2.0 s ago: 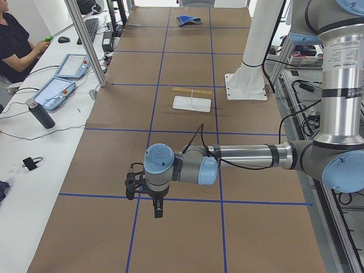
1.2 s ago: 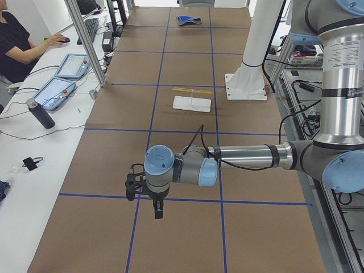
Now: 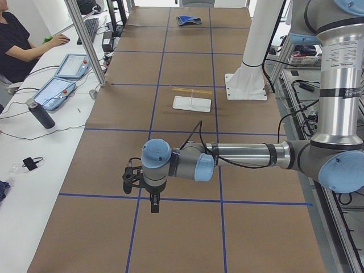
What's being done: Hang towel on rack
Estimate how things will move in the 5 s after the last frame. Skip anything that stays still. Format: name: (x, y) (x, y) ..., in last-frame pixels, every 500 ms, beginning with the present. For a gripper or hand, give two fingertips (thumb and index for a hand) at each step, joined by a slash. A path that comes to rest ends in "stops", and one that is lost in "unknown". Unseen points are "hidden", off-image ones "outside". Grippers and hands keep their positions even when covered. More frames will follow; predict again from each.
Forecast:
blue towel: (189, 20) (189, 20) (189, 20) (189, 20) (189, 20) (188, 20) (179, 17) (171, 14) (163, 12) (164, 15) (168, 23)
hand on the right: outside outside outside (85, 27)/(93, 24) (80, 31)/(87, 28) (76, 35)/(81, 32) stops
robot's left gripper: (155, 207)/(155, 186) (155, 207)/(155, 186) (155, 207)/(155, 186) (155, 207)/(155, 186) (155, 206)/(155, 185) (154, 206)/(154, 184) (153, 205)/(154, 184) (148, 199)/(148, 178) (135, 170)/(131, 150) (132, 127)/(126, 111) (141, 98)/(132, 85)
robot's right gripper: (177, 5)/outside (176, 11)/(176, 5) (179, 18)/(179, 13) (180, 20)/(180, 15) (179, 21)/(178, 16) (178, 20)/(178, 19) (175, 16)/(175, 16) (167, 7)/(167, 7) outside (160, 1)/(160, 1) (165, 19)/(165, 19)

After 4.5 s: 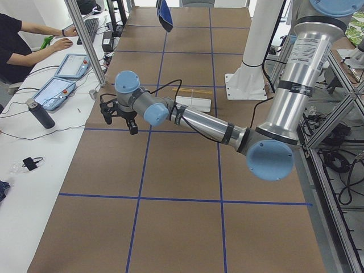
blue towel: (164, 15) (168, 23) (171, 32) (174, 41) (175, 48) (175, 51) (176, 52) (177, 58) (178, 64) (185, 70) (196, 75)
robot's left gripper: (133, 127)/(126, 111) (141, 98)/(132, 85) (151, 78)/(143, 67) (165, 62)/(155, 53) (170, 55)/(159, 47) (174, 53)/(163, 45) (173, 51)/(166, 45) (170, 48)/(170, 48) (174, 50)/(174, 50) (184, 52)/(184, 52) (196, 59)/(196, 59)
robot's right gripper: (161, 2)/(161, 2) (166, 19)/(166, 19) (170, 29)/(170, 28) (171, 33)/(171, 33) (172, 35)/(172, 34) (172, 34)/(172, 34) (172, 34)/(172, 34) (173, 35)/(173, 34) (177, 32)/(176, 29) (175, 26)/(174, 21) (175, 25)/(173, 20)

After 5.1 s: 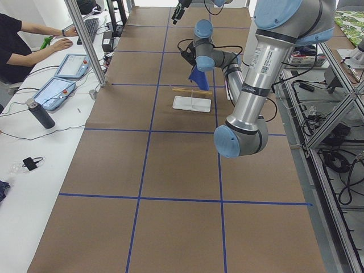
blue towel: (198, 76) (194, 82) (190, 89) (186, 95) (186, 97) stops
robot's left gripper: (197, 61)/(197, 61) (185, 81)/(185, 81) (177, 99)/(177, 99) (177, 104)/(173, 98) (166, 116)/(158, 102) (153, 144)/(151, 128) (154, 183)/(158, 164) (159, 204)/(163, 184) (159, 206)/(161, 186) (162, 201)/(162, 180) (162, 199)/(162, 178)
robot's right gripper: (175, 25)/(173, 21) (174, 25)/(173, 20) (174, 24)/(173, 20) (174, 23)/(173, 19) (174, 20)/(173, 14) (176, 13)/(175, 6) (176, 8)/(177, 3) (178, 9)/(179, 4) (179, 7)/(181, 3) (177, 1)/outside (177, 1)/outside

